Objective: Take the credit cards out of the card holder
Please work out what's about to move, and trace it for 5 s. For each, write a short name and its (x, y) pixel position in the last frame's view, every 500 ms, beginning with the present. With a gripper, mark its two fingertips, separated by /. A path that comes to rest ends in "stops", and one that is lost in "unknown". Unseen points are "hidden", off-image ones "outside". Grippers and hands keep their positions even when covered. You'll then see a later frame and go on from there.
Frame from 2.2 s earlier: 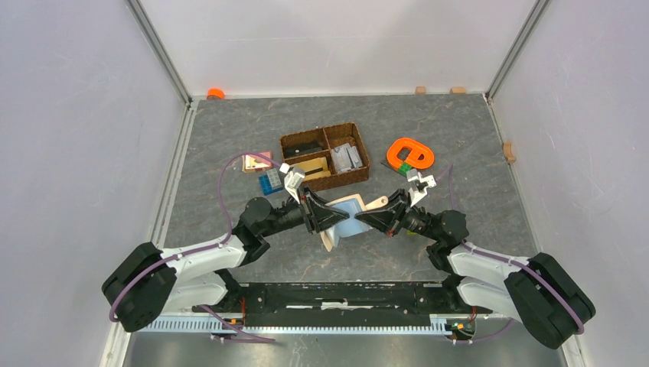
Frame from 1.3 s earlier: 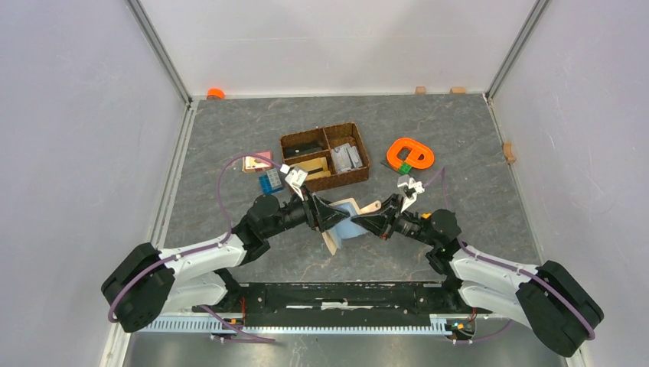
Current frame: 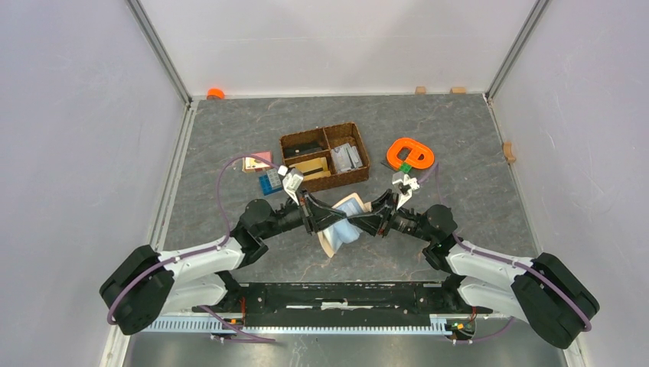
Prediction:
beige card holder with blue sleeves: (344, 222) (342, 223) (349, 214) (359, 202) (357, 204) (355, 206) (351, 210) (346, 205) (344, 207) (342, 207) (337, 209)
robot's left gripper: (345, 212)/(345, 213) (342, 211)/(343, 212) (319, 197)/(335, 199) (312, 197)/(332, 200) (314, 196)/(331, 201) (328, 203)/(342, 212) (345, 212)/(345, 212) (337, 203)/(337, 203) stops
robot's right gripper: (347, 218)/(348, 213) (346, 218)/(346, 218) (359, 207)/(359, 207) (369, 200)/(369, 200) (368, 202)/(368, 202) (367, 204)/(367, 204) (362, 210)/(362, 209) (360, 211)/(362, 207) (362, 208)/(364, 206) (361, 206)/(361, 206) (350, 213)/(350, 213)

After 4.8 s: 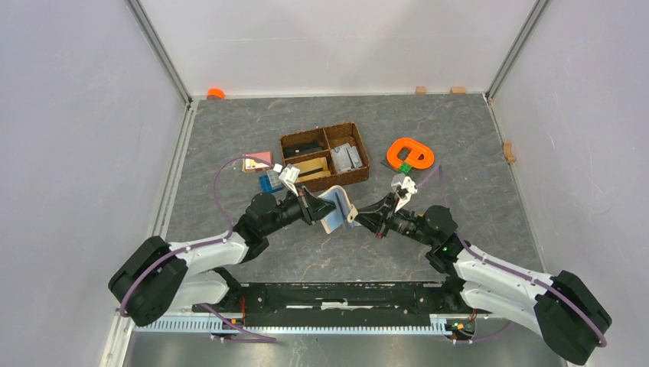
beige card holder with blue sleeves: (336, 209) (340, 208) (340, 208) (343, 207) (347, 204) (349, 204) (349, 206) (356, 203) stops
silver credit card: hidden hidden hidden (334, 211) (336, 210) (337, 211) (339, 213) (350, 209) (347, 210) (344, 206) (344, 206)
robot's right gripper: (350, 213)/(350, 213) (355, 208)/(358, 205) (353, 211)/(361, 202) (359, 206)/(367, 198) (353, 211)/(365, 200) (358, 209)/(364, 202) (363, 206)/(363, 206) (372, 204)/(372, 204) stops

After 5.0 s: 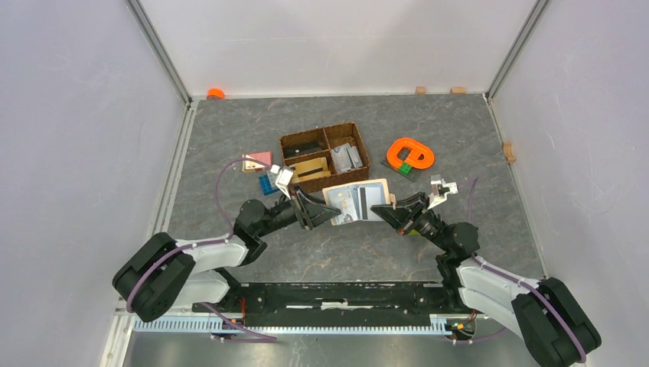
robot's right gripper: (373, 204)/(373, 204) (371, 206)/(371, 206) (369, 208)/(369, 208) (369, 206)/(372, 203) (379, 196)/(388, 190) (362, 208)/(362, 205) (357, 214)/(357, 210) (354, 215)/(354, 213) (353, 214)/(353, 214) (355, 212)/(355, 212) (358, 209)/(358, 209)

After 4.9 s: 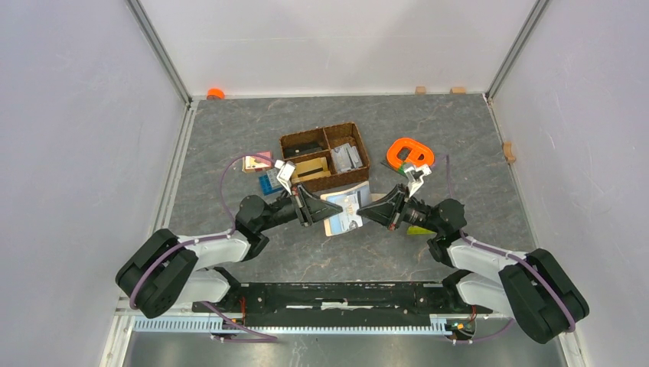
beige card holder with blue sleeves: (347, 208) (347, 208) (344, 205) (333, 202) (320, 198) (308, 195) stops
silver credit card: (349, 212) (350, 211) (352, 208) (360, 200) (357, 179) (352, 158) (341, 148) (342, 151) (343, 154) stops
robot's left gripper: (342, 207)/(342, 207) (342, 206)/(342, 206) (339, 205)/(339, 205) (329, 200)/(330, 200) (318, 196)/(318, 196) (305, 192)/(305, 192) stops
robot's right gripper: (358, 209)/(358, 209) (355, 213)/(355, 211) (358, 210)/(358, 210) (366, 203)/(366, 203) (368, 197)/(368, 197) (358, 162)/(358, 162) (347, 149)/(347, 149) (347, 152)/(347, 152) (345, 153)/(349, 153) (351, 151)/(358, 150) (359, 188)/(379, 179)

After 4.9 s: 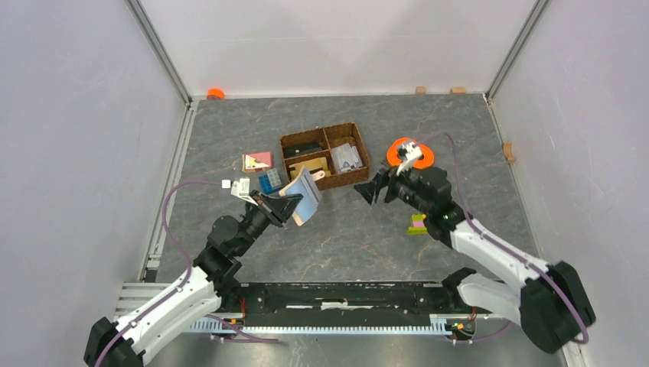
beige card holder with blue sleeves: (302, 196) (316, 198) (323, 201) (329, 207) (331, 207) (332, 204) (333, 202) stops
robot's left gripper: (301, 194)/(301, 194) (312, 198)/(312, 198) (317, 203)/(317, 203) (321, 211)/(321, 211) (324, 211)/(323, 211) (318, 203)/(318, 203) (321, 204)/(321, 204) (319, 203)/(319, 203) (292, 191)/(300, 190) (318, 196)/(321, 199) (337, 207)/(338, 208)
robot's right gripper: (357, 184)/(376, 175) (359, 196)/(376, 185) (357, 202)/(366, 190) (355, 207)/(358, 195) (356, 212)/(355, 201) (358, 210)/(357, 200) (357, 208)/(356, 202) (355, 206)/(355, 206) (359, 201)/(359, 201) (361, 200)/(361, 200) (355, 205)/(355, 205)

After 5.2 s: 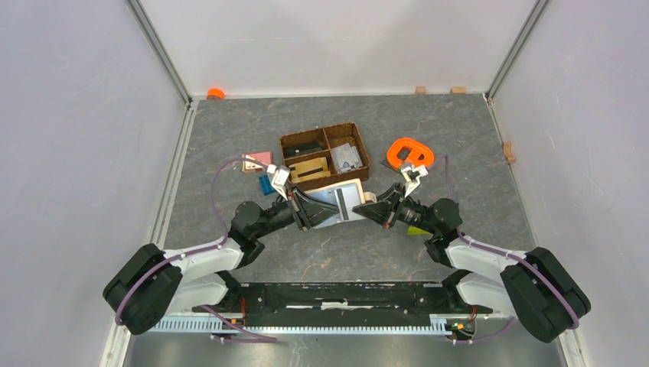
beige card holder with blue sleeves: (336, 203) (336, 201) (336, 201) (336, 201) (337, 200) (337, 199) (338, 200) (343, 203) (343, 204) (347, 203) (356, 200)
robot's left gripper: (338, 207)/(339, 209) (339, 204)/(340, 206) (340, 203)/(343, 205) (340, 204)/(344, 206) (340, 204)/(343, 206) (341, 203)/(342, 204) (342, 205)/(342, 205) (343, 207)/(343, 207) (343, 207)/(343, 207) (336, 200)/(336, 200) (324, 191)/(338, 192)

